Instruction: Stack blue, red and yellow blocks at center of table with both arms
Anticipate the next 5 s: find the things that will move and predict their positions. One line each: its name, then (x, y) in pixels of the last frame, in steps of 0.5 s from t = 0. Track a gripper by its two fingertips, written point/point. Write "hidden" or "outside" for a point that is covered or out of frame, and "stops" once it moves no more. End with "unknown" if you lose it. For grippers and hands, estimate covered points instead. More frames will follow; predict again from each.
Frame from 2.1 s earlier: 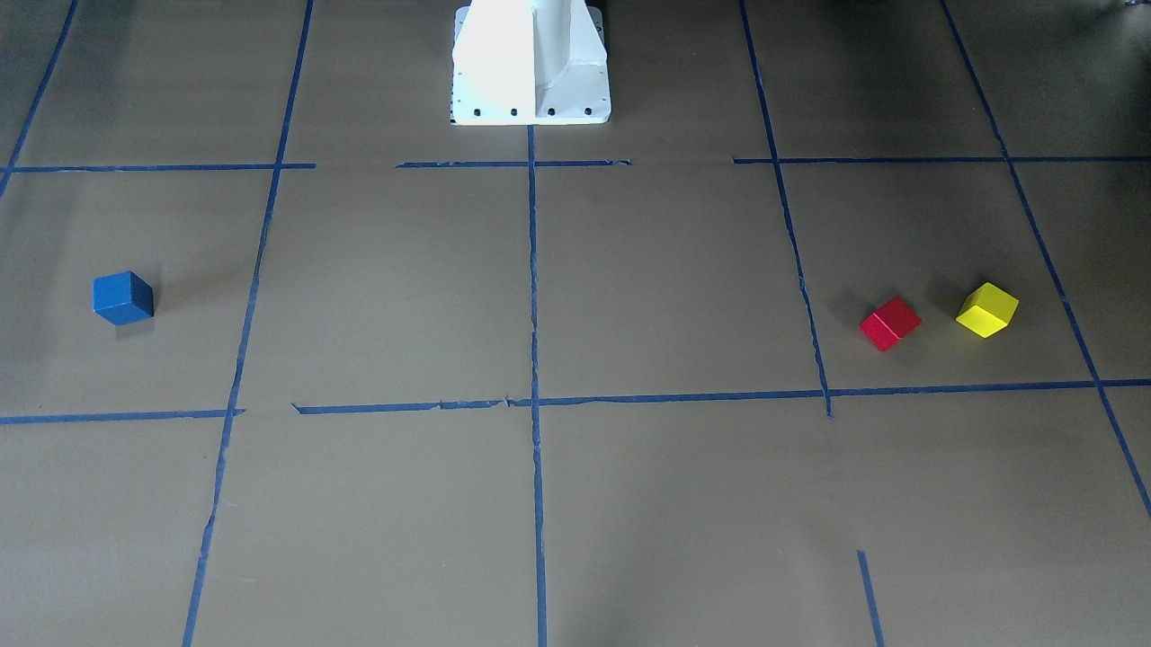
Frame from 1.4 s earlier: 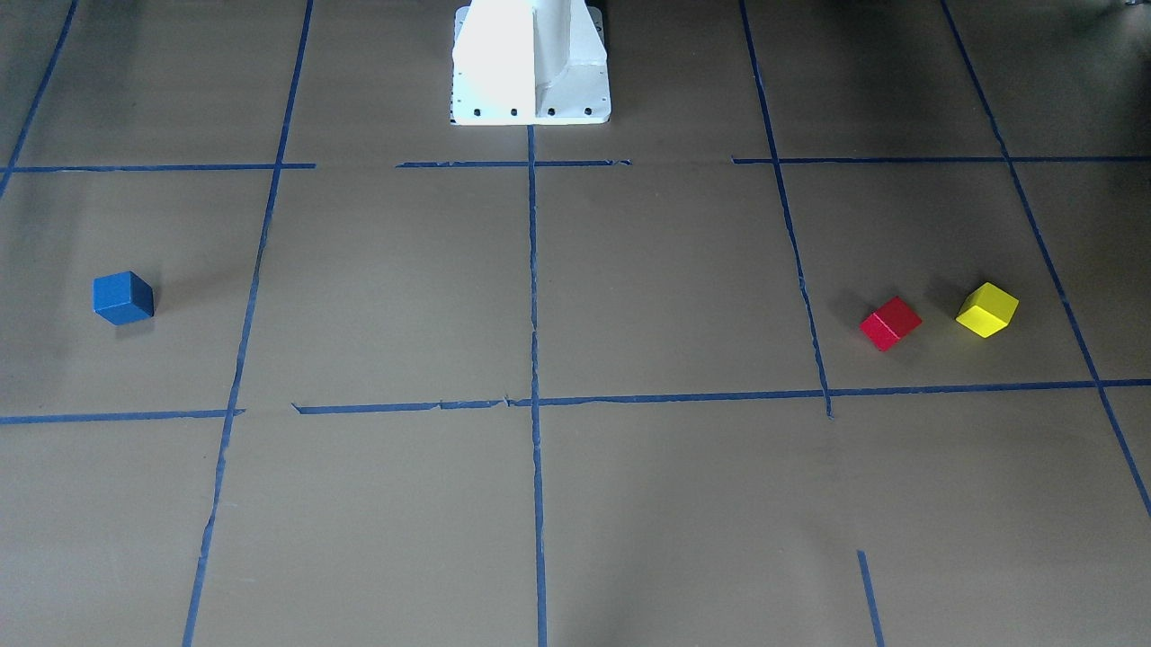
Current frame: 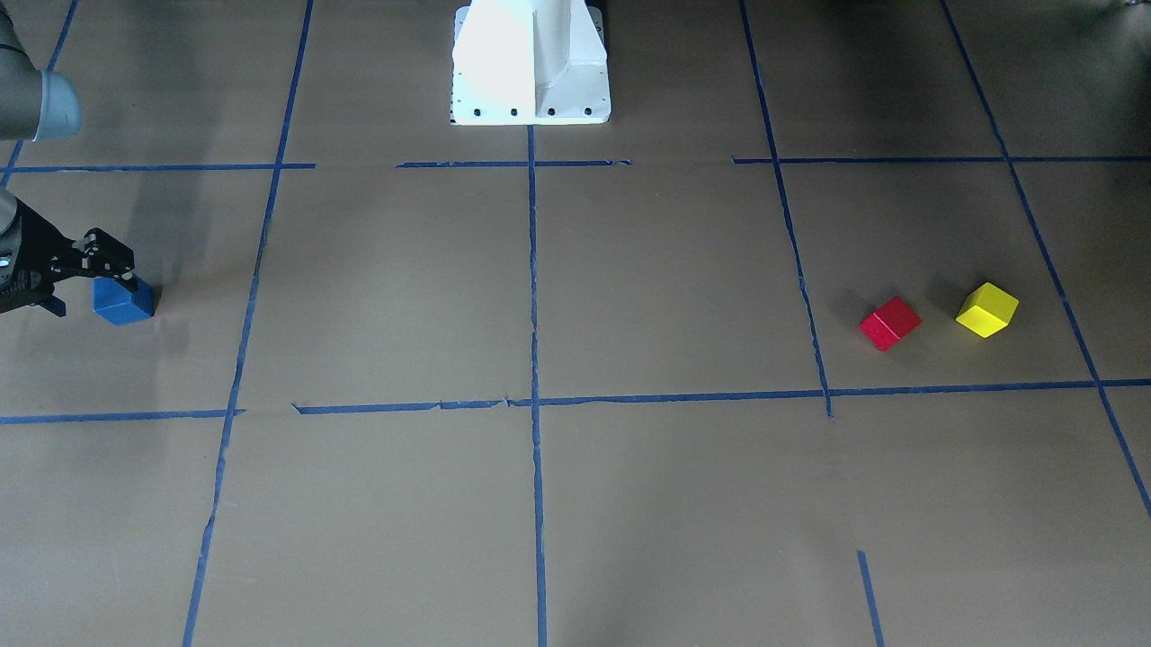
blue block: (122, 298) (122, 298) (191, 302) (262, 305) (333, 309) (415, 302) (499, 293) (542, 290) stops
robot's right gripper: (139, 289)/(74, 312) (152, 289)/(88, 311) (153, 293)/(108, 309) (190, 303)/(153, 316) (344, 304)/(307, 315) (497, 284)/(460, 287) (557, 283)/(521, 282) (566, 287)/(520, 285) (574, 285)/(511, 284) (478, 299)/(406, 303) (216, 336)/(131, 360)

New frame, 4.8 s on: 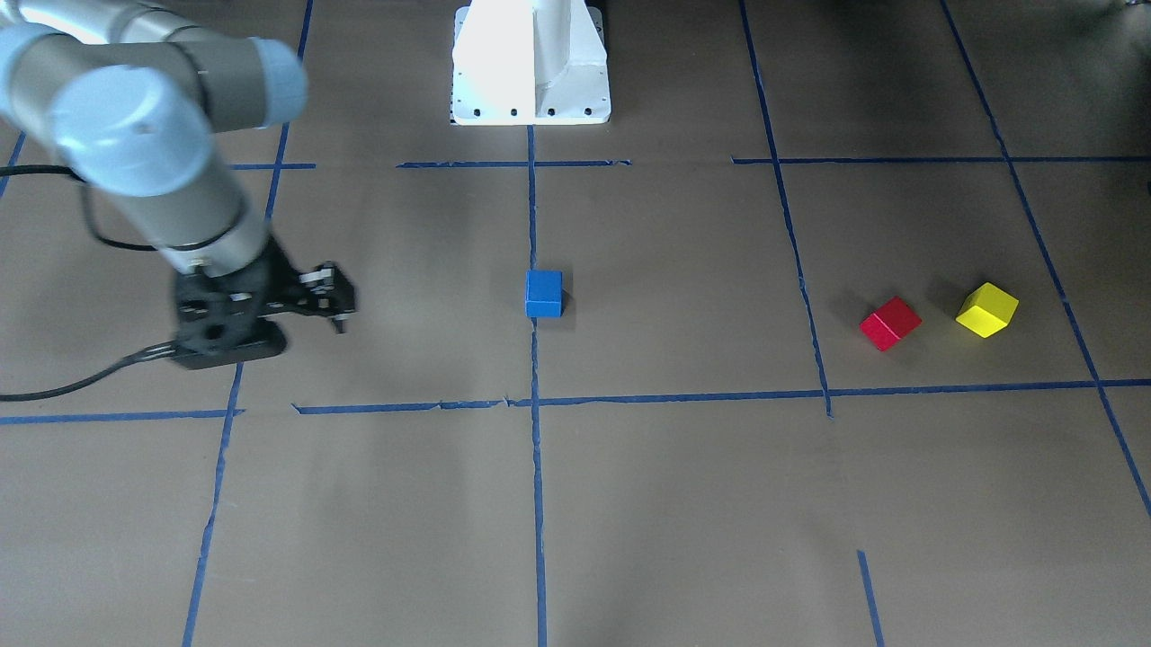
red block: (890, 323) (890, 323) (890, 323) (890, 323) (890, 323) (890, 323) (890, 323) (890, 323) (890, 323) (878, 324) (863, 325)
robot's left gripper: outside/(1149, 191) outside outside (1098, 294)/(1030, 258) (962, 306)/(910, 264) (925, 313)/(878, 270) (917, 326)/(870, 283) (917, 328)/(870, 285) (916, 339)/(869, 297) (911, 341)/(874, 308) (895, 330)/(862, 311)
robot's right gripper: (340, 322)/(261, 337) (46, 325)/outside outside outside stops

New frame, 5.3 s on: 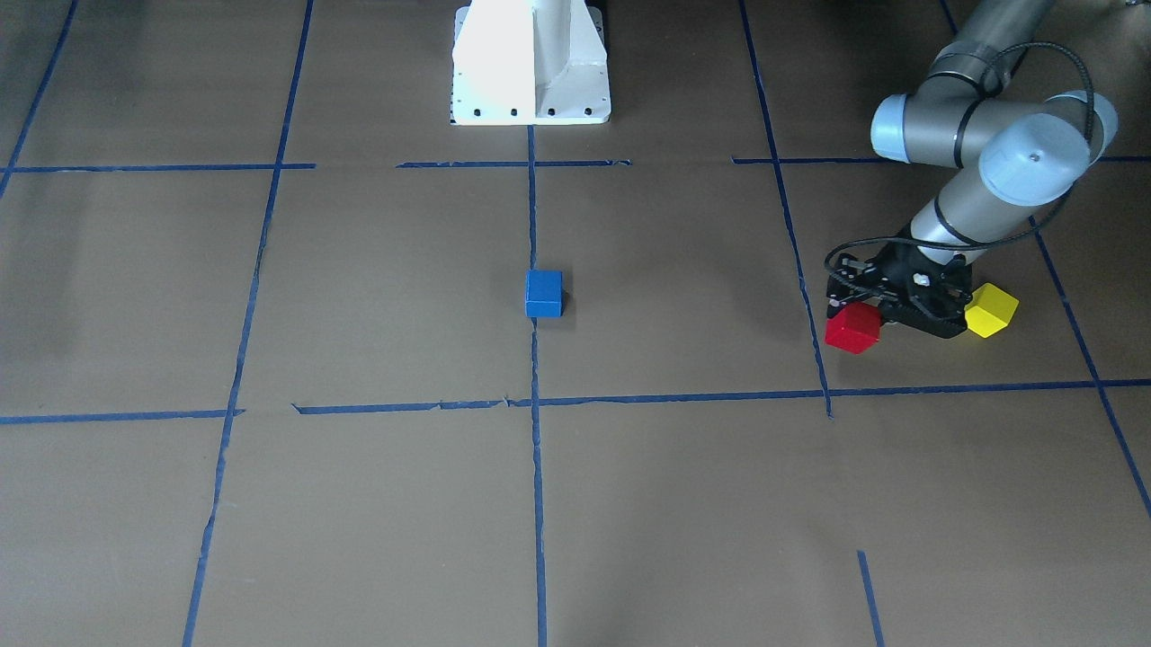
red block: (854, 325) (723, 312) (630, 300) (559, 287) (533, 282) (539, 282) stops
robot's left gripper: (863, 328)/(827, 316) (741, 318)/(702, 312) (623, 282)/(584, 279) (555, 280)/(515, 280) (548, 278)/(509, 278) (561, 280)/(523, 281) (561, 278)/(523, 279) (566, 274)/(513, 273) (633, 278)/(564, 268) (861, 318)/(793, 290) (1018, 317)/(955, 284)

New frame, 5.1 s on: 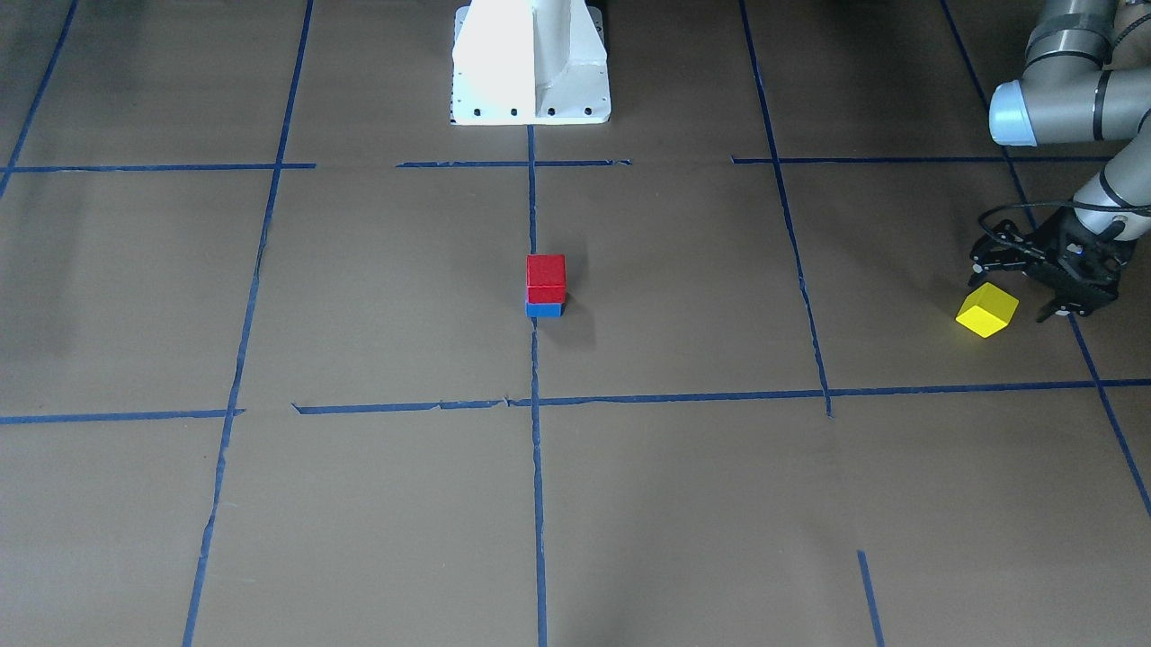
yellow block: (987, 309) (987, 309) (986, 308) (986, 307) (953, 311) (867, 300) (740, 277) (613, 255) (547, 246) (547, 252) (546, 259)
robot's left gripper: (1032, 317)/(969, 285) (1043, 317)/(982, 290) (1034, 316)/(974, 291) (1006, 315)/(949, 290) (966, 321)/(932, 306) (872, 314)/(836, 304) (701, 259)/(662, 257) (583, 247)/(544, 248) (562, 256)/(523, 257) (563, 262)/(524, 263) (565, 268)/(525, 269)

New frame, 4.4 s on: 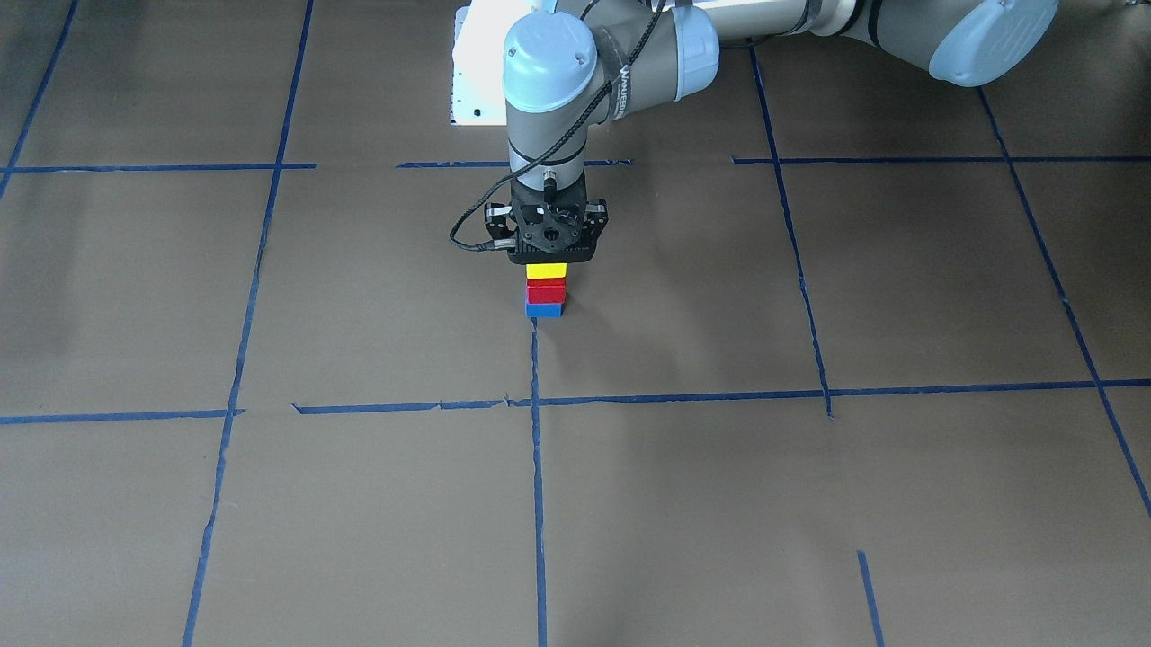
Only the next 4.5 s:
robot's left gripper: (563, 261)/(524, 262) (565, 267)/(525, 268) (562, 274)/(522, 275) (568, 274)/(516, 274) (598, 278)/(524, 274) (791, 300)/(716, 280) (1080, 278)/(1009, 258) outside/(1130, 207) outside/(1136, 186) outside/(1137, 181)

